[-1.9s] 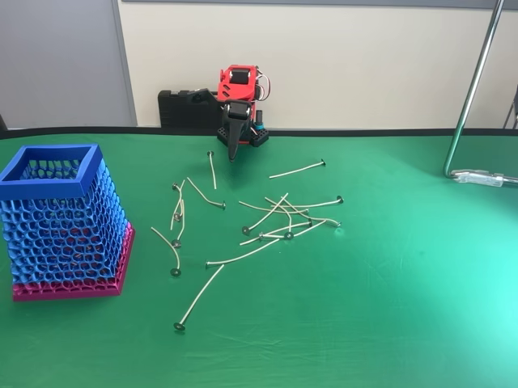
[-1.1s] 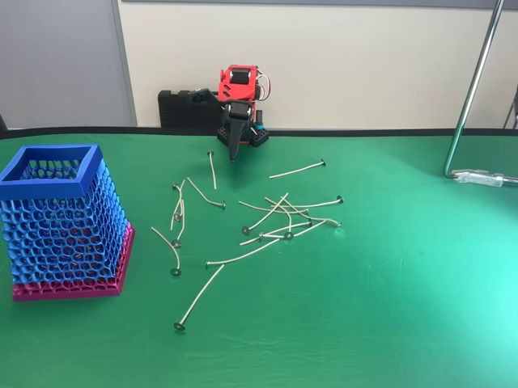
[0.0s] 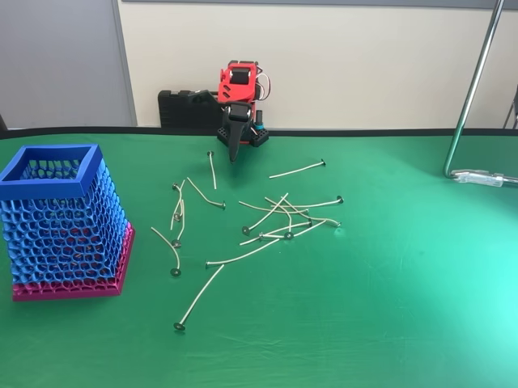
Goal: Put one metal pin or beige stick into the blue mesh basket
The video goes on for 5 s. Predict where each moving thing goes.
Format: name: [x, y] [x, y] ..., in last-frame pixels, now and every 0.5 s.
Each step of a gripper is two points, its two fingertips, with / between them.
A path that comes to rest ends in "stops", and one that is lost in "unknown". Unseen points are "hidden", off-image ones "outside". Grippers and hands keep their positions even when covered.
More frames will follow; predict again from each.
gripper: [233, 165]/[233, 165] [230, 156]/[230, 156] [235, 143]/[235, 143] [240, 148]/[240, 148] [236, 155]/[236, 155] [260, 180]/[260, 180] [281, 200]/[281, 200] [289, 213]/[292, 217] [289, 222]/[291, 226] [289, 227]/[290, 232] [287, 231]/[288, 236]

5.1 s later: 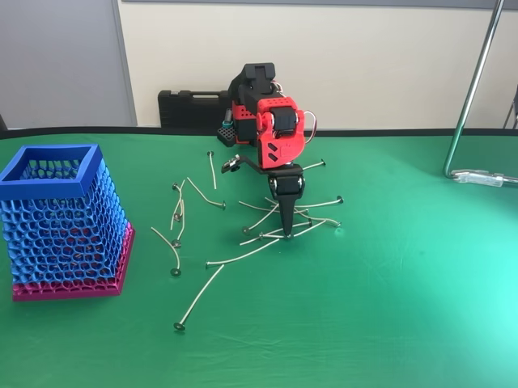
bent beige wick with metal base: [284, 215] [284, 214] [283, 212] [279, 209] [245, 171] [204, 123] [163, 76] [110, 63] [66, 73] [52, 79] [48, 100]
beige wick with metal base: [265, 216] [265, 216] [264, 216] [261, 216] [251, 217] [239, 217] [227, 217] [224, 217] stops
gripper: [287, 232]/[288, 237] [286, 234]/[287, 237] [286, 233]/[286, 233] [283, 227]/[283, 228] [265, 191]/[265, 191] [220, 121]/[220, 121] [160, 57]/[160, 57] [95, 21]/[95, 20] [56, 34]/[56, 34] [49, 45]/[49, 44] [31, 51]/[31, 50]

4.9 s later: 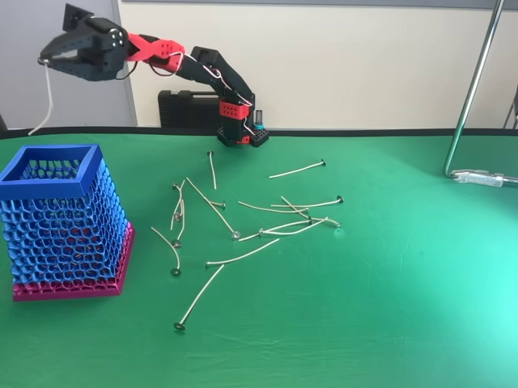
bent beige wick with metal base: [46, 97] [55, 111] [57, 128] [53, 147] [56, 164] [66, 171] hidden hidden hidden hidden hidden
gripper: [34, 56]/[34, 55] [38, 59]/[38, 59] [46, 101]/[46, 101] [27, 125]/[24, 108] [27, 125]/[28, 96] [53, 111]/[70, 97] [79, 84]/[79, 84] [178, 110]/[178, 110] [224, 123]/[224, 123] [231, 149]/[231, 149] [233, 155]/[233, 155]

